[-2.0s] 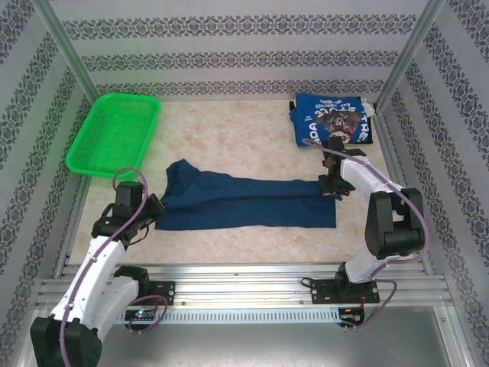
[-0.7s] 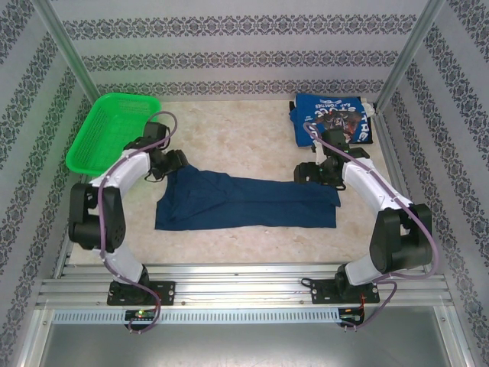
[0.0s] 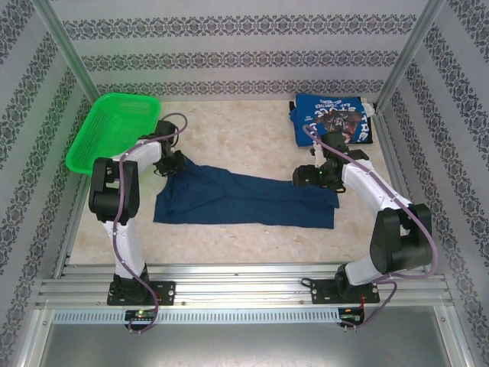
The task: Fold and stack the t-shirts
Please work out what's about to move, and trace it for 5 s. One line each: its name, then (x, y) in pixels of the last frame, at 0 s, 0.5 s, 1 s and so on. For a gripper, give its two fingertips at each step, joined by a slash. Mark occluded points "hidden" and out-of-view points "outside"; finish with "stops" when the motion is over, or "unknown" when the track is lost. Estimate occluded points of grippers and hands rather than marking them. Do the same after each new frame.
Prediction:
navy t-shirt with cartoon mouse print: (237, 197) (233, 193) (230, 191) (230, 191) (230, 191) (230, 191) (230, 191) (230, 191) (235, 184) (238, 178) (234, 176)
left gripper: (183, 167)/(178, 171) (185, 149)/(175, 155) (188, 154)/(172, 161) (192, 176)/(172, 183) (193, 174)/(176, 180) (193, 173)/(176, 180) (193, 172)/(176, 180) (193, 171)/(176, 180) (201, 150)/(186, 156) (209, 128)/(194, 135) (219, 105)/(193, 119)
right gripper: (296, 185)/(319, 187) (295, 187)/(319, 189) (294, 185)/(318, 188) (288, 183)/(314, 185) (276, 187)/(304, 188) (283, 189)/(311, 192) (290, 190)/(319, 196) (297, 191)/(326, 200) (285, 209)/(309, 217) (273, 218)/(294, 226) (260, 189)/(286, 201)

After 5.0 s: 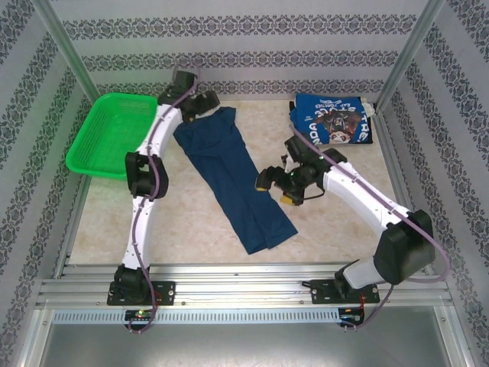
left gripper: (219, 105)/(193, 119) (215, 134)/(196, 144) (221, 147)/(206, 152) (232, 144)/(217, 151) (227, 159)/(208, 168) (228, 194)/(209, 203) (232, 233)/(216, 242) (233, 234)/(219, 242) (231, 234)/(220, 241) stops
right gripper: (260, 189)/(286, 201) (269, 205)/(289, 210) (271, 221)/(287, 224) (265, 229)/(282, 235) (265, 226)/(283, 233) (263, 226)/(282, 233) (263, 228)/(281, 234) (265, 231)/(284, 237) (267, 234)/(283, 238) (266, 236)/(281, 240) (264, 235)/(275, 238)

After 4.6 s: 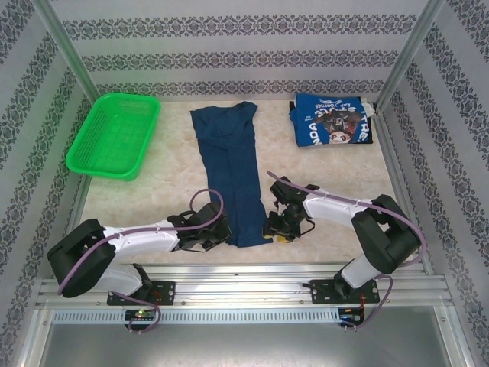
navy t-shirt with cartoon mouse print: (232, 171) (230, 173) (228, 174) (226, 169) (225, 165) (223, 162) stops
left gripper: (230, 235)/(220, 242) (227, 236)/(221, 241) (223, 232)/(220, 236) (216, 213)/(213, 217) (208, 194)/(205, 198) (203, 176)/(199, 181) (207, 161)/(196, 170) (207, 145)/(192, 159) (204, 137)/(187, 154) (214, 160)/(194, 170) (218, 156)/(200, 165)
right gripper: (266, 236)/(280, 240) (263, 235)/(273, 238) (260, 229)/(267, 231) (256, 208)/(262, 210) (251, 187)/(258, 189) (248, 168)/(255, 171) (248, 158)/(259, 163) (251, 148)/(264, 155) (257, 145)/(269, 152) (252, 160)/(264, 166) (249, 156)/(261, 161)

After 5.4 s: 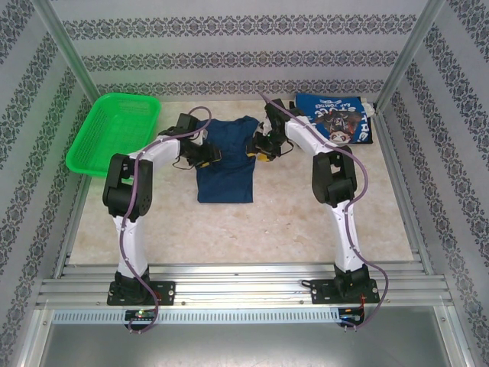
left gripper: (220, 159)/(204, 166) (209, 158)/(203, 161) (204, 152)/(200, 155) (200, 138)/(196, 142) (198, 136)/(194, 140) (210, 164)/(205, 168) (215, 159)/(208, 165) (215, 147)/(205, 154) (211, 162)/(191, 177) (210, 182)/(191, 199) (207, 193)/(194, 205)
right gripper: (249, 154)/(261, 159) (250, 152)/(257, 155) (248, 147)/(253, 150) (248, 143)/(254, 145) (247, 147)/(253, 150) (239, 160)/(245, 163) (238, 157)/(246, 162) (240, 151)/(251, 159) (243, 190)/(259, 197) (242, 196)/(259, 202) (241, 193)/(256, 199)

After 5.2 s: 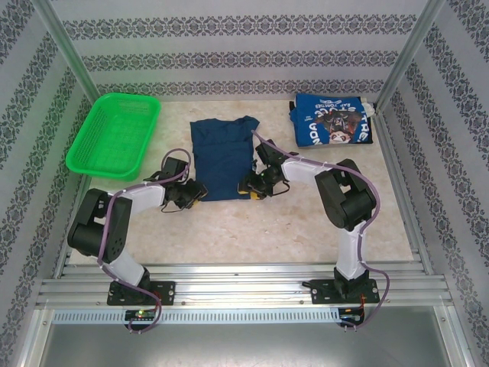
navy t-shirt with cartoon mouse print: (223, 158) (222, 162) (222, 168) (222, 171) (223, 170) (222, 168) (222, 167) (222, 166) (223, 163) stops
left gripper: (206, 193)/(196, 203) (200, 195)/(197, 199) (198, 187)/(195, 191) (194, 174)/(191, 178) (196, 162)/(193, 167) (197, 156)/(192, 161) (196, 125)/(181, 142) (212, 125)/(195, 138) (229, 145)/(213, 155) (235, 152)/(219, 161) (232, 141)/(215, 153)
right gripper: (241, 192)/(254, 197) (247, 196)/(252, 198) (243, 186)/(249, 189) (242, 172)/(248, 175) (243, 156)/(249, 160) (242, 147)/(250, 153) (248, 137)/(260, 146) (254, 154)/(273, 164) (249, 158)/(266, 167) (245, 159)/(262, 166) (244, 161)/(258, 166)

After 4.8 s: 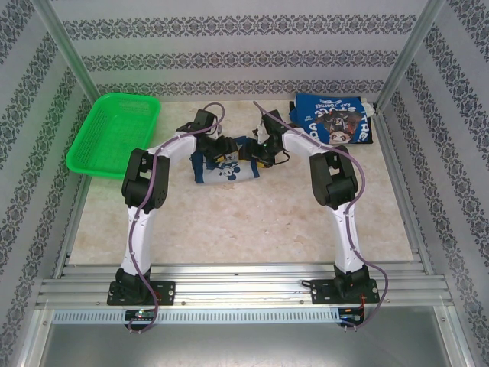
navy t-shirt with cartoon mouse print: (225, 161) (227, 161) (246, 143) (266, 128) (291, 123) (315, 115) (332, 117) stops
left gripper: (236, 151)/(220, 161) (225, 125)/(208, 141) (203, 138)/(187, 153) (185, 150)/(170, 166) (183, 160)/(168, 175) (182, 161)/(167, 177) (180, 165)/(164, 180) (177, 165)/(159, 181) (195, 172)/(171, 187) (211, 174)/(182, 183) (219, 160)/(191, 149)
right gripper: (242, 159)/(260, 165) (248, 164)/(254, 167) (260, 143)/(266, 145) (275, 124)/(280, 126) (300, 118)/(305, 119) (327, 112)/(332, 112) (353, 117)/(358, 120) (352, 116)/(362, 123) (325, 118)/(340, 124) (304, 121)/(321, 126) (302, 128)/(314, 131)

